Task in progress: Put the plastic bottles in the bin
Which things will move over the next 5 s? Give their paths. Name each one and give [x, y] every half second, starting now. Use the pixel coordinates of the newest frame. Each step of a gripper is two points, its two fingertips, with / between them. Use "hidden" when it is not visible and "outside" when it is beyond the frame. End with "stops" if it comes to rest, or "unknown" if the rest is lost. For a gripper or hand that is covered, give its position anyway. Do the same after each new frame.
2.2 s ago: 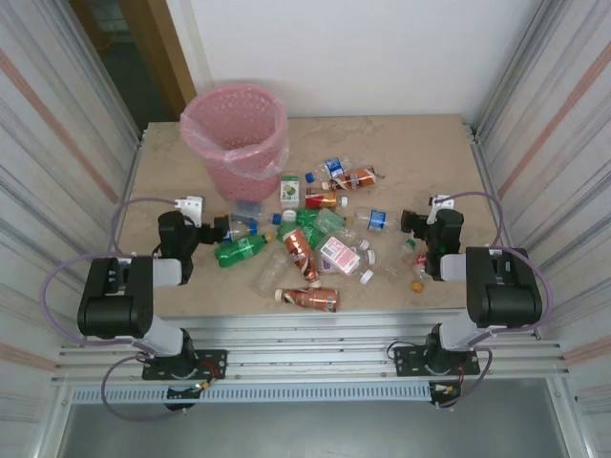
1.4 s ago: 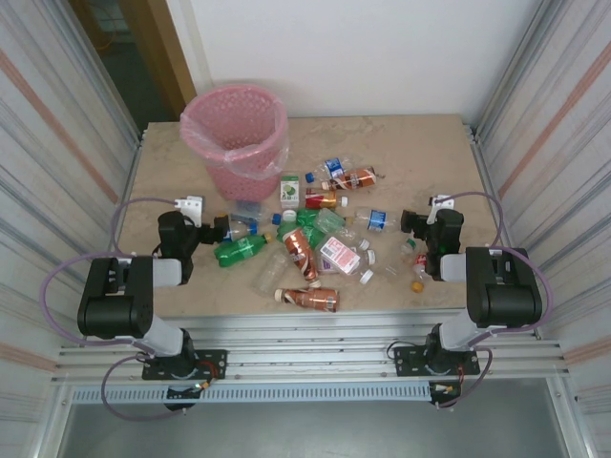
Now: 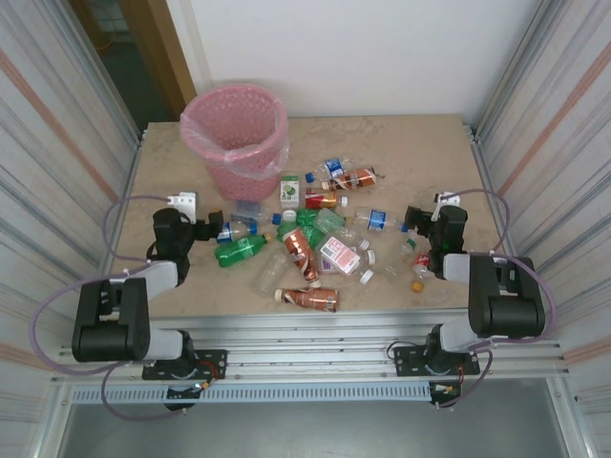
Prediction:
brown coffee bottle: [301, 255] [301, 255] [301, 255] [301, 255] [301, 255] [301, 255] [302, 255] [302, 255] [303, 256] [303, 244] [279, 197]
robot's left gripper: [183, 208]/[216, 210] [173, 204]/[207, 199] [225, 232]/[259, 231] [263, 233]/[297, 232] [278, 236]/[308, 232] [281, 239]/[308, 233] [282, 237]/[306, 231] [287, 234]/[306, 230] [288, 233]/[305, 229] [287, 218]/[304, 215] [283, 197]/[301, 196]
robot's right gripper: [416, 207]/[447, 213] [433, 194]/[465, 203] [440, 199]/[473, 212] [428, 205]/[462, 216] [425, 208]/[459, 219] [423, 207]/[457, 217] [421, 207]/[454, 217] [421, 206]/[454, 216] [421, 205]/[454, 215] [416, 204]/[449, 214] [404, 196]/[439, 202]

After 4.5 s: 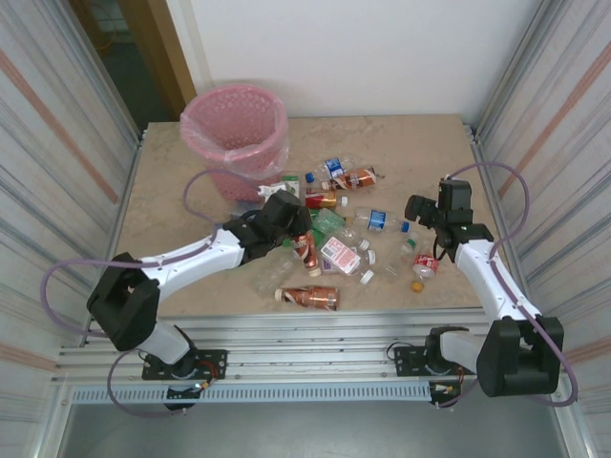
brown coffee bottle: [303, 244] [279, 197] [256, 150] [238, 114] [241, 128] [244, 141] [242, 142] [239, 142] stops
robot's left gripper: [287, 218]/[304, 215] [283, 196]/[301, 195] [250, 138]/[271, 139] [211, 77]/[232, 76] [232, 89]/[249, 90] [228, 100]/[260, 100] [207, 89]/[243, 88] [200, 153]/[234, 148] [192, 171]/[225, 162] [190, 175]/[222, 166] [189, 177]/[221, 168]
robot's right gripper: [416, 204]/[449, 214] [404, 196]/[439, 202] [396, 202]/[432, 204] [386, 214]/[423, 213] [376, 231]/[411, 229] [361, 244]/[394, 237] [348, 257]/[379, 245] [337, 269]/[364, 251] [334, 270]/[360, 252] [333, 266]/[354, 251] [332, 258]/[347, 245]

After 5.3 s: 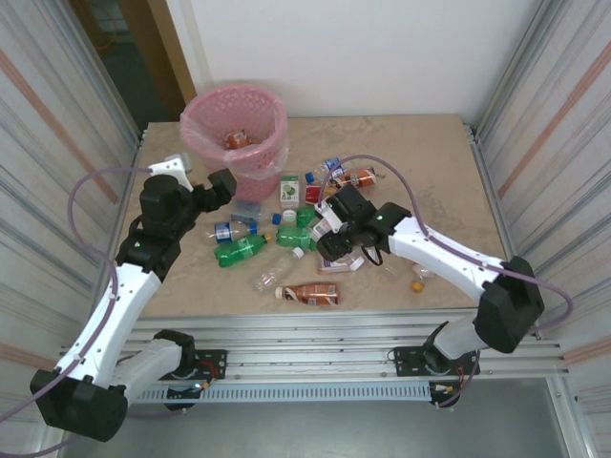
clear bottle with pink label: [330, 237] [311, 197] [309, 197] [307, 197] [295, 189] [242, 116] [231, 99] [230, 118] [229, 133] hidden hidden
robot's left gripper: [197, 182]/[228, 173] [258, 190]/[286, 189] [285, 185]/[305, 186] [293, 184]/[304, 185] [284, 177]/[295, 178] [223, 102]/[238, 103] [214, 81]/[228, 80] [220, 101]/[233, 100] [218, 118]/[231, 116] [209, 117]/[232, 115] [203, 108]/[234, 108]
robot's right gripper: [325, 247]/[341, 233] [305, 212]/[322, 197] [294, 206]/[309, 190] [291, 207]/[306, 190] [285, 208]/[311, 180] [311, 200]/[344, 177] [326, 200]/[362, 186] [337, 204]/[373, 194] [338, 211]/[374, 202] [337, 233]/[371, 223] [324, 277]/[351, 255]

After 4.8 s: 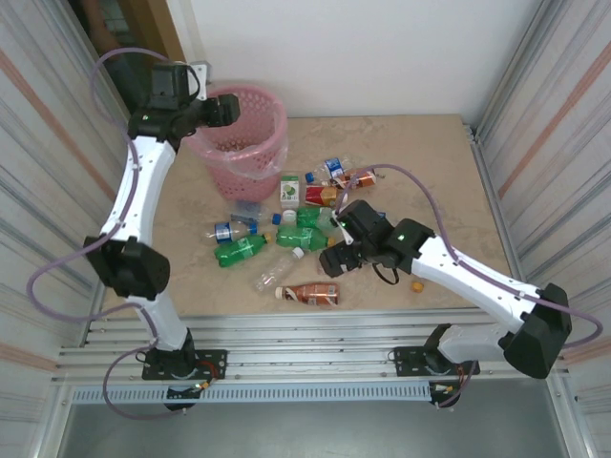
brown coffee bottle: [310, 294] [310, 294] [310, 294] [310, 293] [311, 290] [311, 282] [311, 275] [304, 231] [298, 206] [294, 195] [276, 165]
robot's left gripper: [207, 106]/[234, 105] [196, 142]/[232, 143] [181, 191]/[215, 185] [177, 195]/[211, 187] [176, 196]/[209, 187] [176, 196]/[210, 187] [182, 195]/[214, 186] [220, 189]/[247, 186] [275, 176]/[296, 181] [288, 174]/[296, 176] [273, 141]/[283, 144]
robot's right gripper: [328, 260]/[359, 243] [315, 296]/[336, 270] [315, 303]/[330, 277] [313, 303]/[326, 281] [317, 304]/[328, 286] [318, 302]/[327, 286] [316, 288]/[326, 272] [308, 247]/[322, 234] [293, 222]/[307, 210] [291, 215]/[305, 204] [292, 208]/[323, 187]

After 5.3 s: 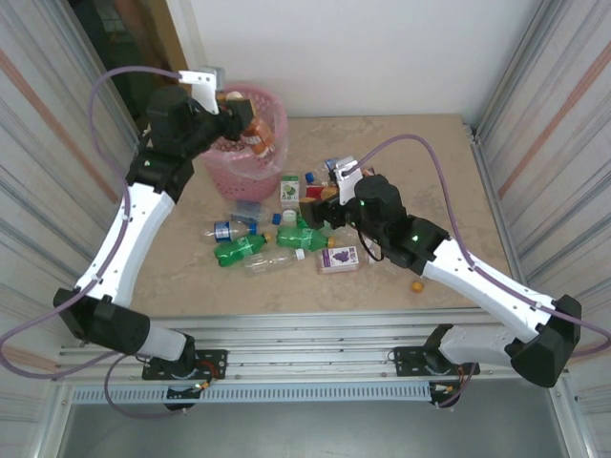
brown coffee bottle: [252, 127] [229, 105] [233, 129] [234, 143] stops
robot's left gripper: [239, 99]/[250, 101] [218, 78]/[230, 79] [227, 103]/[237, 103] [226, 122]/[244, 122] [221, 121]/[243, 122] [200, 101]/[232, 103] [194, 150]/[227, 148] [191, 178]/[221, 170] stops
robot's right gripper: [306, 198]/[339, 181] [336, 185]/[373, 179] [358, 179]/[393, 182] [364, 182]/[399, 188] [367, 184]/[401, 190] [377, 187]/[411, 195] [415, 203]/[448, 220] [426, 246]/[451, 268] [421, 257]/[441, 276] [419, 257]/[435, 272] [419, 258]/[432, 272]

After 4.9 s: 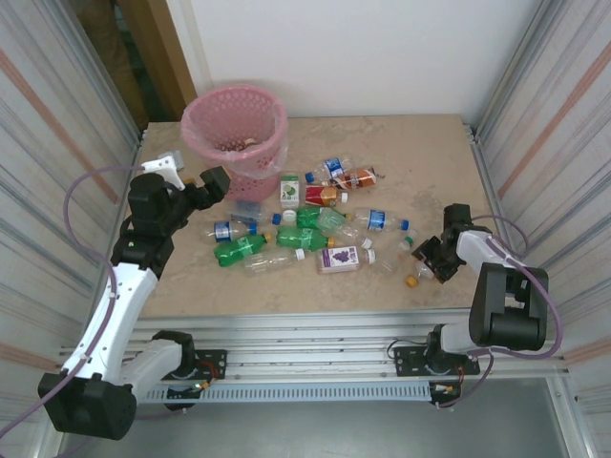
clear bottle with red label and yellow cap: [432, 260] [438, 255] [416, 221] [347, 195] [336, 189] [325, 184] [313, 178] [252, 114] [226, 106] [225, 128] [225, 143]
robot's left gripper: [195, 179]/[224, 170] [196, 179]/[224, 170] [205, 178]/[231, 170] [262, 168]/[286, 169] [305, 163]/[322, 171] [326, 171]/[335, 178] [315, 162]/[324, 167] [238, 88]/[254, 90] [218, 86]/[237, 86] [216, 109]/[234, 109] [206, 117]/[232, 117]
robot's right gripper: [418, 259]/[432, 272] [426, 252]/[440, 266] [403, 221]/[421, 228] [334, 199]/[352, 192] [315, 196]/[329, 185] [308, 197]/[321, 185] [307, 198]/[331, 179] [333, 189]/[366, 177] [368, 185]/[403, 185] [390, 190]/[424, 198] [394, 191]/[427, 201]

